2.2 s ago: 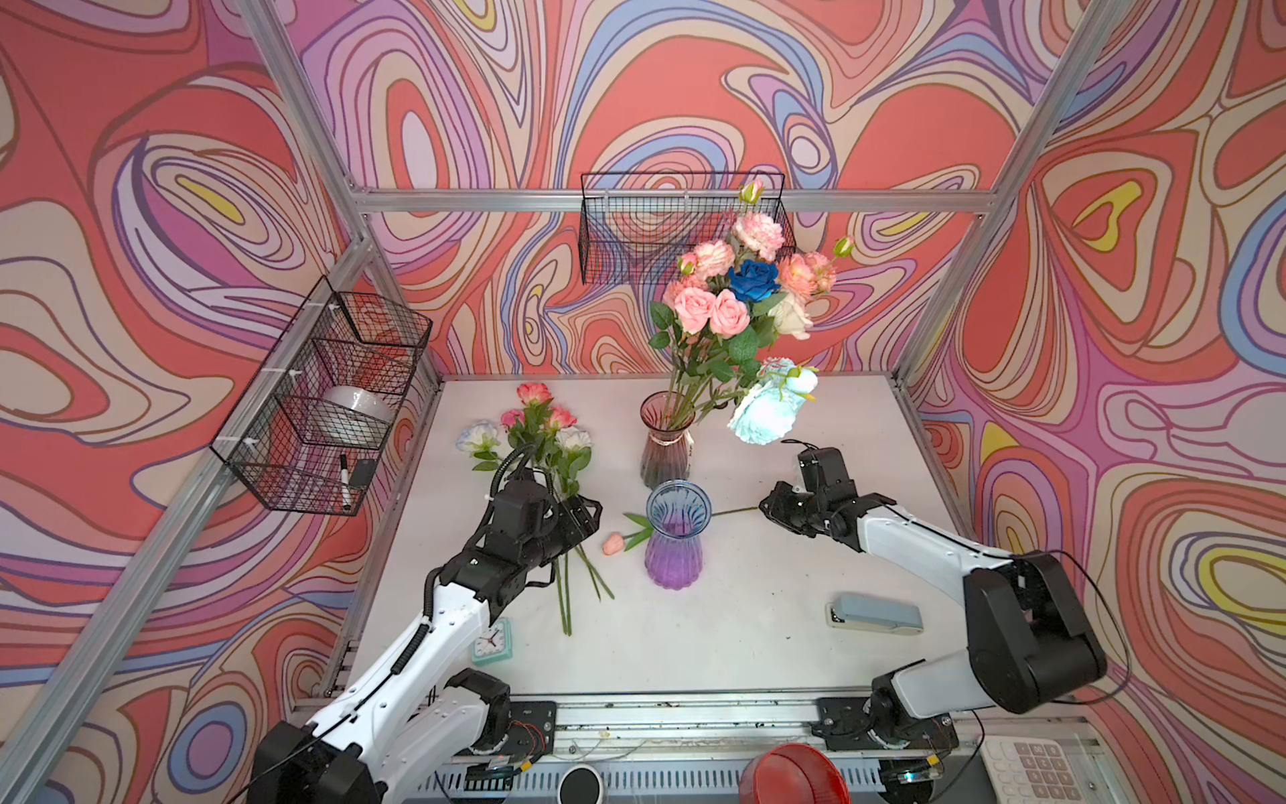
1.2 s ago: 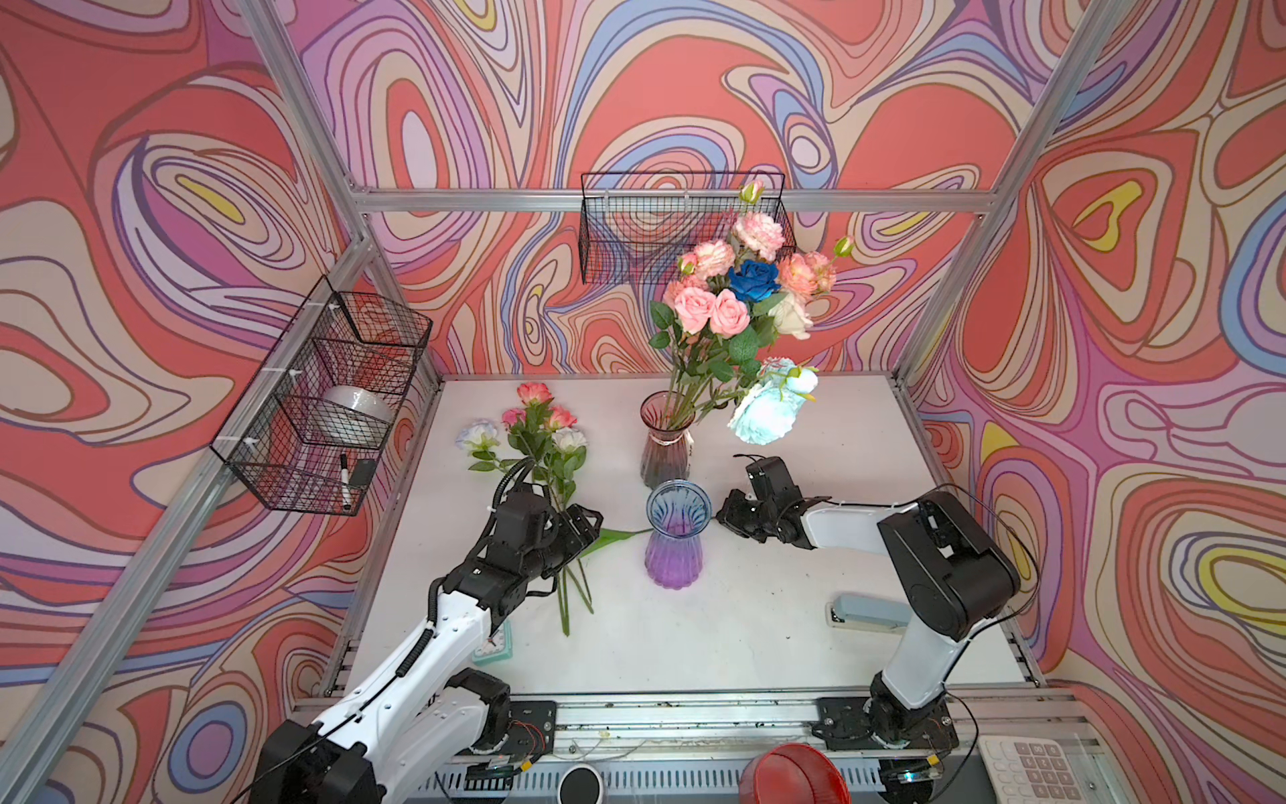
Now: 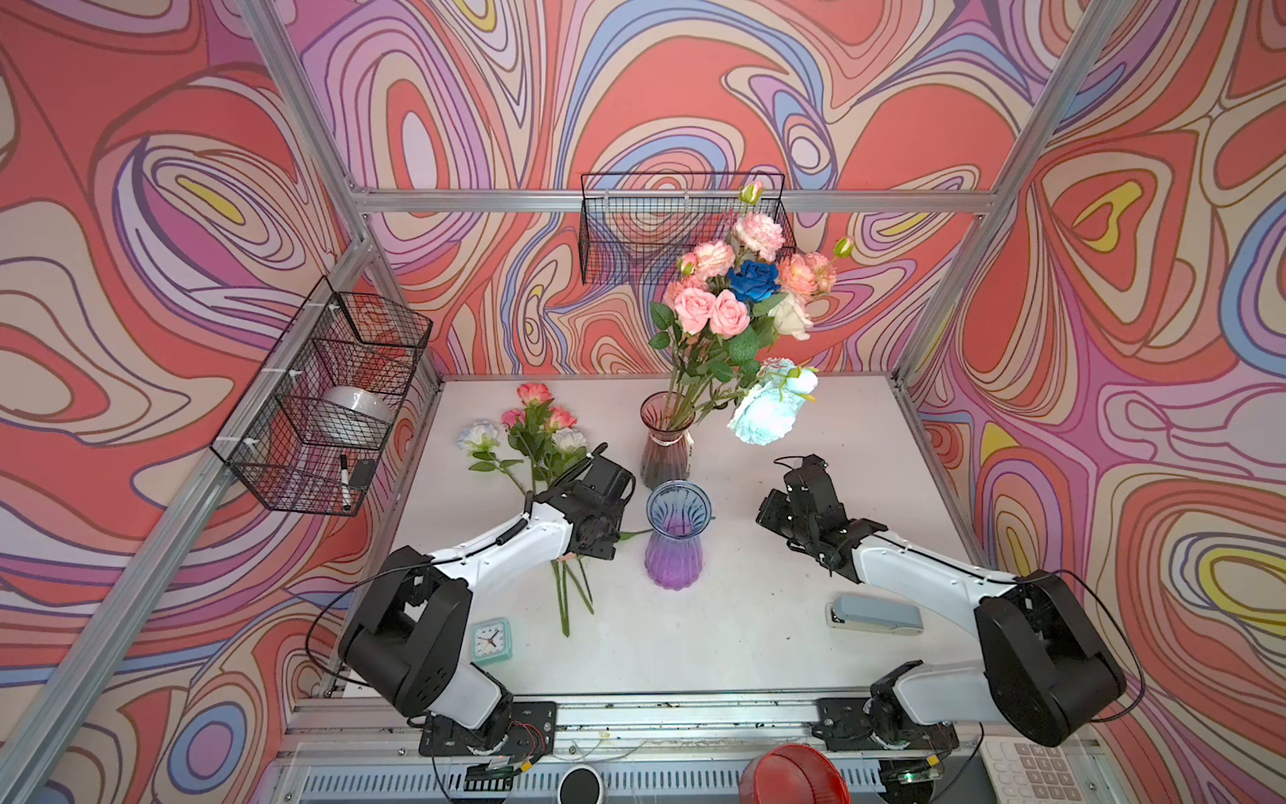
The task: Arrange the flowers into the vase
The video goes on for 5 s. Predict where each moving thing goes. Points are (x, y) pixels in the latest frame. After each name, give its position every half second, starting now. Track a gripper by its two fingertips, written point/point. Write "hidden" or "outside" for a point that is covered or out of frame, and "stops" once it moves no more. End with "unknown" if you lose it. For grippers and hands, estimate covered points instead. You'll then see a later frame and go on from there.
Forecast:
pale pink tulip: (629, 533) (629, 533) (613, 524) (597, 516) (585, 481) (575, 428) (577, 396) (631, 446) (654, 474) (655, 487) (657, 500)
robot's left gripper: (606, 543)/(613, 512) (613, 550)/(619, 524) (611, 556)/(615, 535) (606, 532)/(607, 525) (582, 487)/(582, 486) (511, 418)/(512, 417) (599, 385)/(600, 385) (662, 450)/(682, 459) (584, 437)/(639, 453) (521, 486)/(553, 471) (514, 507)/(527, 492)
robot's right gripper: (763, 505)/(764, 505) (773, 513)/(774, 513) (776, 515)/(776, 516) (779, 512)/(779, 512) (784, 510)/(784, 510) (789, 511)/(789, 511) (796, 510)/(796, 510) (797, 508)/(799, 510) stops

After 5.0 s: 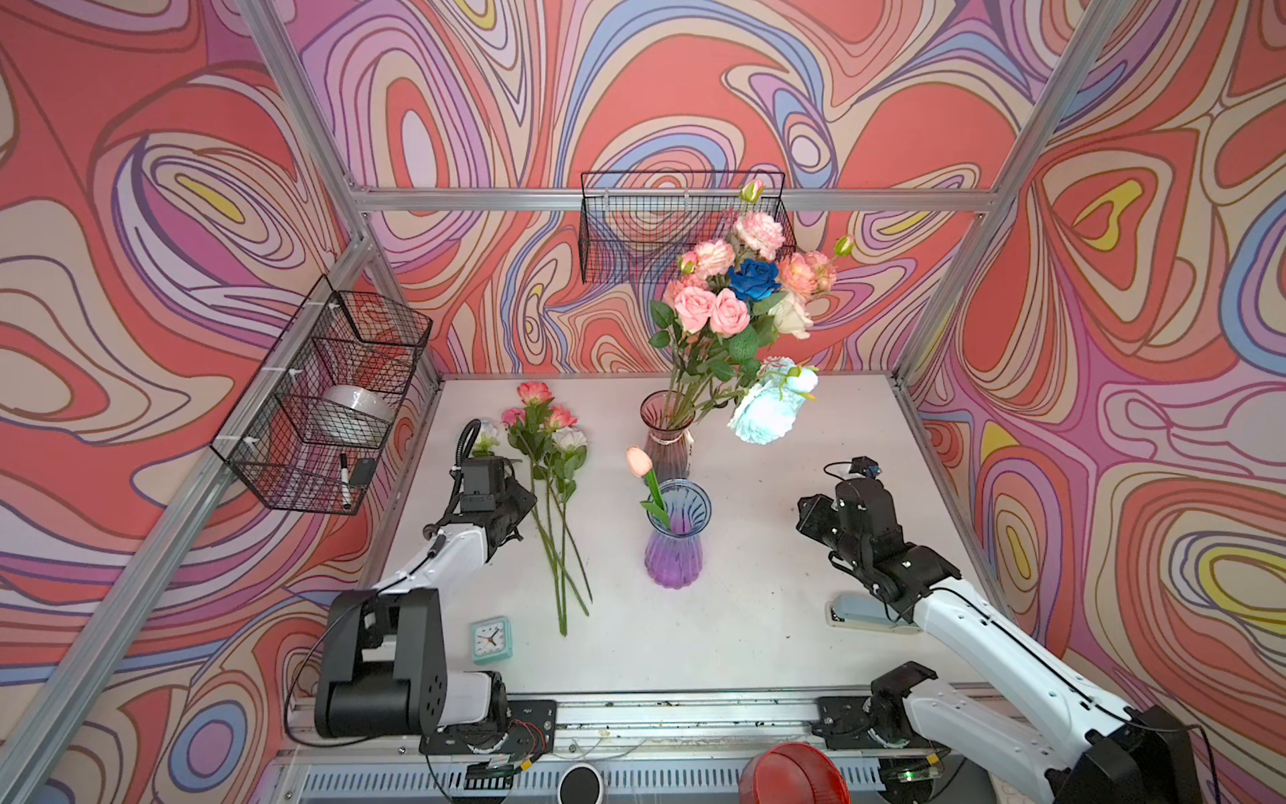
bluish-white rose: (524, 492) (524, 493) (519, 496) (493, 446) (487, 323) (631, 285) (679, 357) (687, 418) stops
robot's left gripper: (514, 507)/(527, 492) (514, 495)/(527, 479) (522, 496)/(523, 495) (498, 444)/(500, 442) (525, 356)/(526, 355) (646, 327)/(648, 327) (688, 394)/(705, 401) (643, 395)/(676, 408) (514, 455)/(543, 443) (542, 504)/(554, 493) (539, 475)/(548, 462)

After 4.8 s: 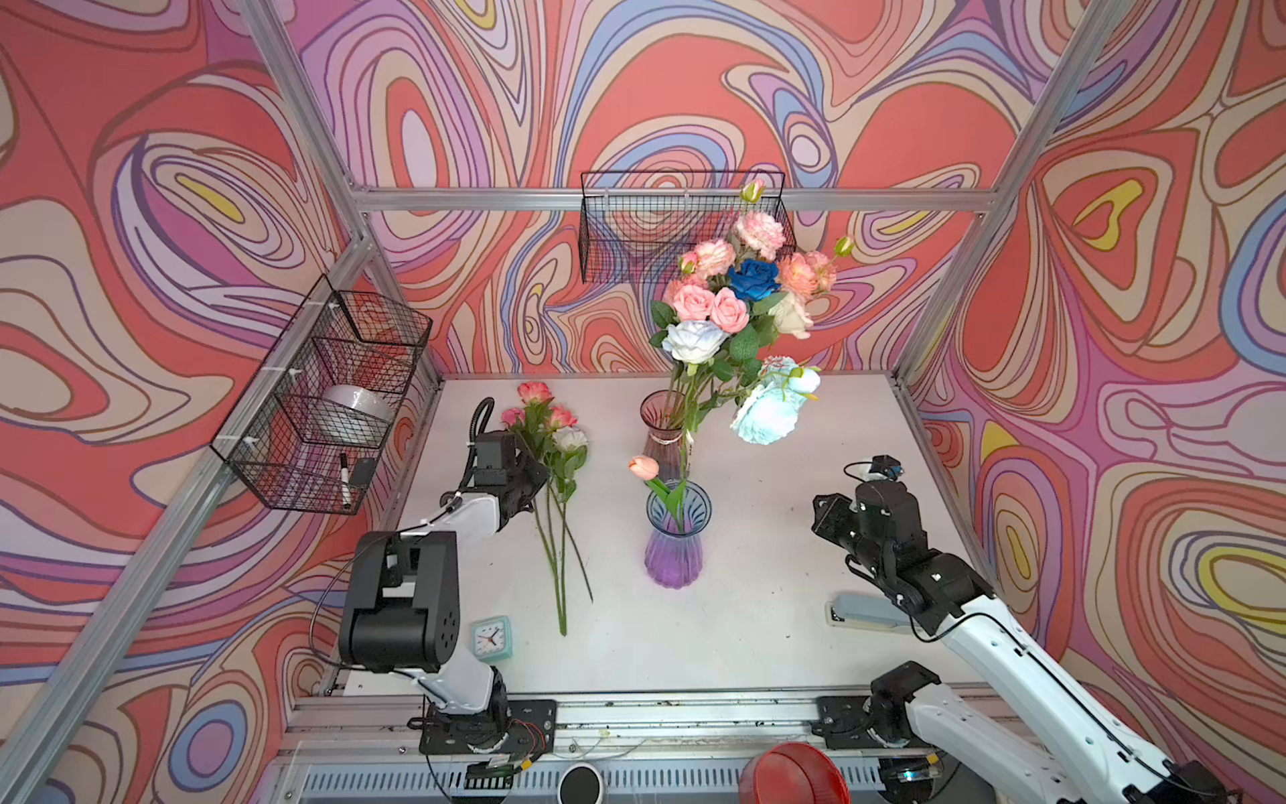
bright pink rose: (547, 492) (547, 492) (548, 490) (545, 470) (539, 439) (541, 418) (576, 435) (593, 440) (596, 432) (659, 380) (663, 352)
robot's left gripper: (536, 477)/(544, 467) (540, 473)/(546, 464) (538, 472)/(542, 467) (526, 452)/(527, 451) (505, 417)/(506, 416) (546, 425)/(547, 425) (580, 460)/(580, 460) (598, 467)/(598, 468) (602, 475)/(602, 476) (581, 461)/(587, 496) (572, 463)/(591, 490)
robot's right gripper: (817, 500)/(824, 504) (819, 501)/(826, 504) (821, 504)/(828, 508) (821, 505)/(829, 509) (806, 490)/(823, 496) (758, 517)/(765, 508) (676, 613)/(678, 588) (599, 599)/(611, 563) (589, 540)/(590, 539) (641, 483)/(641, 483) (647, 444)/(647, 444)

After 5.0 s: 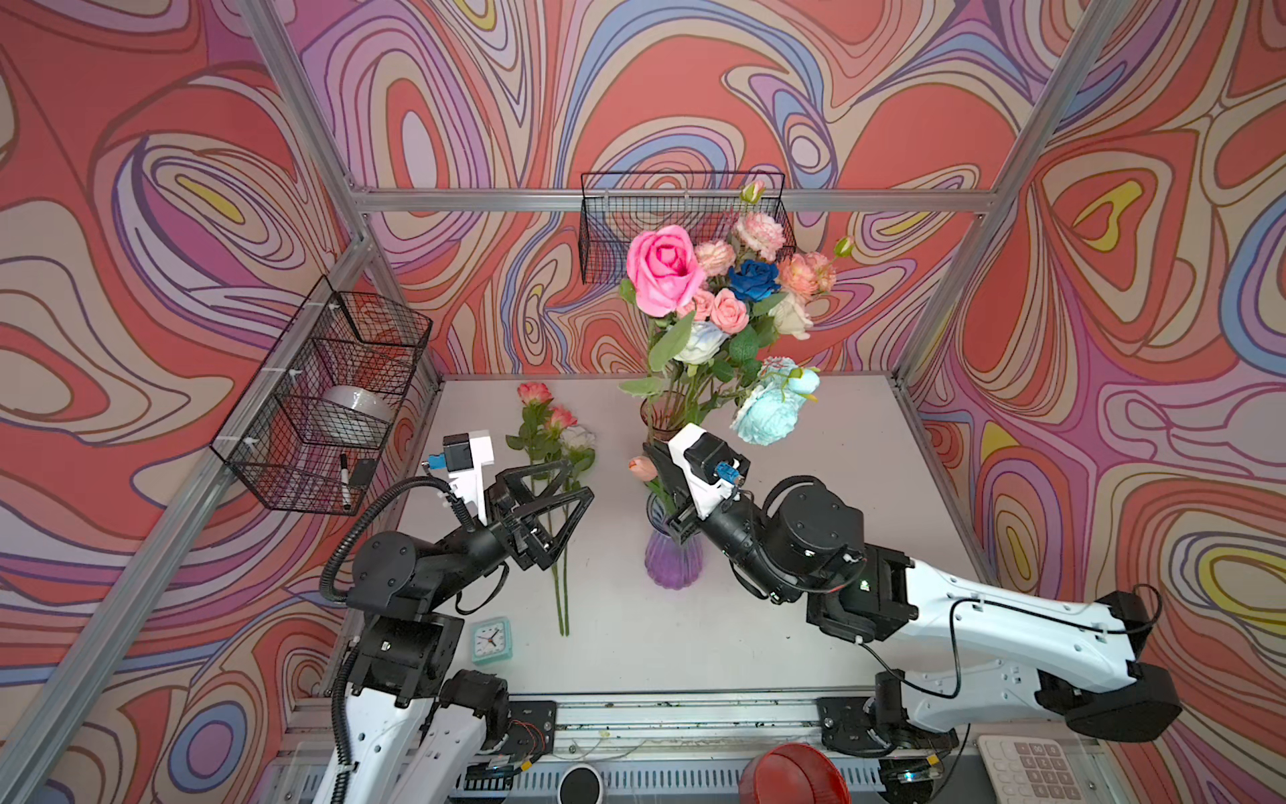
bright pink rose: (663, 352) (635, 414) (621, 440) stops
large peach rose: (557, 505) (557, 505) (557, 505) (557, 505) (557, 505) (556, 505) (540, 485) (502, 436) (470, 415) (511, 428) (547, 419)
coral rose: (539, 466) (539, 466) (539, 466) (539, 466) (539, 466) (539, 466) (528, 470) (502, 480) stops
small white flower: (569, 515) (569, 515) (569, 515) (569, 515) (569, 515) (569, 515) (577, 510) (597, 499) stops
robot's left gripper: (572, 463)/(591, 490) (557, 473)/(583, 487) (498, 508)/(540, 491) (532, 521)/(554, 507) (547, 494)/(555, 489) (546, 498)/(554, 494) (543, 498)/(546, 497) (510, 450)/(512, 448) (484, 456)/(486, 455) (535, 502)/(536, 504) (562, 501)/(562, 503)
robot's right gripper: (647, 444)/(647, 444) (631, 470)/(648, 457) (640, 481)/(666, 463) (650, 492)/(669, 476) (667, 495)/(683, 480) (691, 492)/(707, 477) (702, 490)/(718, 476) (704, 493)/(723, 477) (695, 490)/(714, 468) (553, 584)/(567, 544) (547, 594)/(553, 555)

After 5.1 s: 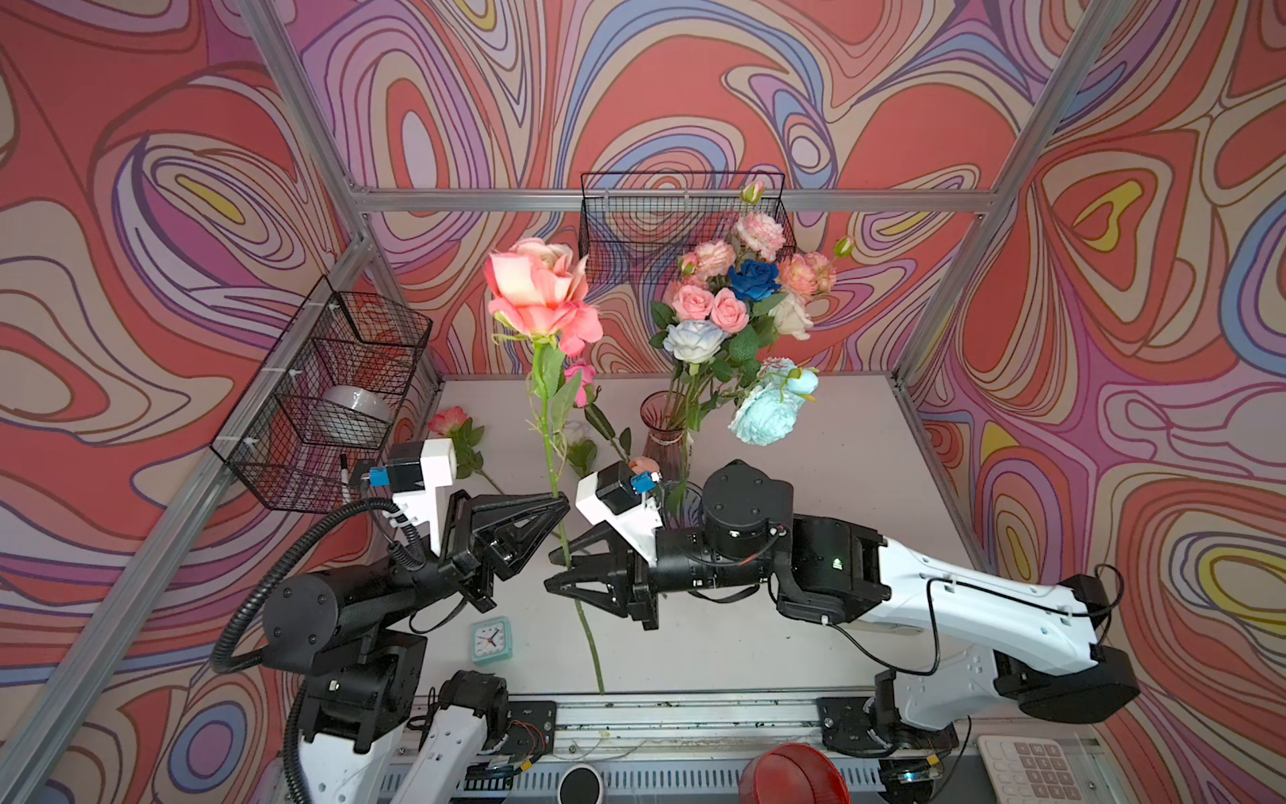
large peach rose: (553, 416) (682, 414) (754, 427) (698, 422) (659, 488) (687, 494) (715, 522) (736, 547) stops
robot's left gripper: (567, 497)/(567, 499) (544, 466)/(562, 516) (536, 479)/(564, 504) (538, 479)/(566, 500) (526, 494)/(555, 486) (521, 511)/(553, 486) (512, 509)/(539, 478) (506, 509)/(532, 476) (502, 511)/(526, 478) (499, 520)/(521, 487) (490, 487)/(507, 463)
robot's right gripper: (549, 583)/(552, 563) (661, 526)/(661, 526) (683, 478)/(683, 478) (674, 463)/(674, 463) (666, 502)/(685, 491) (686, 506)/(716, 491) (698, 534)/(733, 513) (725, 553)/(760, 532) (747, 551)/(786, 539) (782, 517)/(825, 517) (786, 507)/(823, 511)

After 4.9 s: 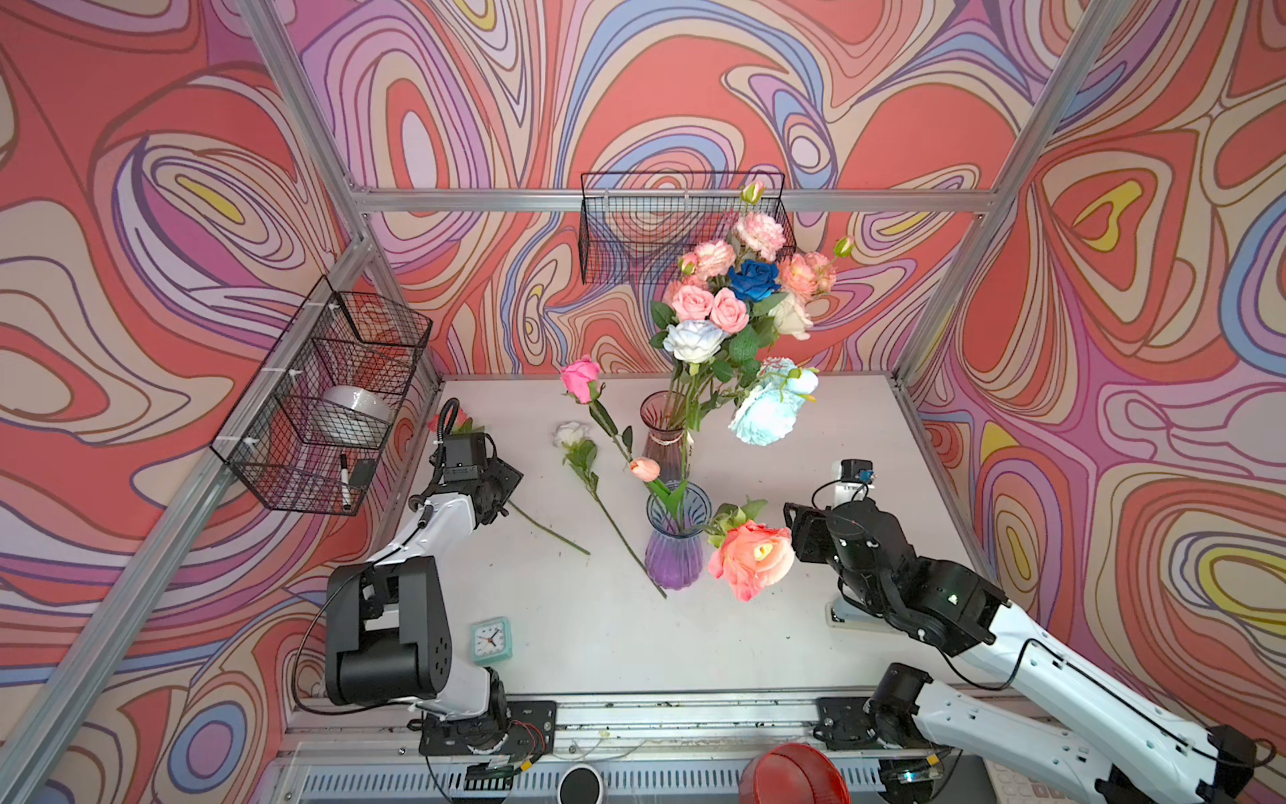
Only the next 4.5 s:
coral rose: (496, 482) (496, 482) (492, 483) (487, 466) (479, 415) (470, 365) (527, 321) (640, 318) (664, 334) (673, 442)
robot's left gripper: (494, 498)/(511, 472) (487, 502)/(505, 480) (490, 497)/(495, 493) (489, 473)/(490, 472) (500, 467)/(501, 466) (501, 434)/(502, 434) (577, 388)/(578, 388) (643, 382)/(644, 383) (657, 383)/(661, 385) (641, 392)/(680, 415)

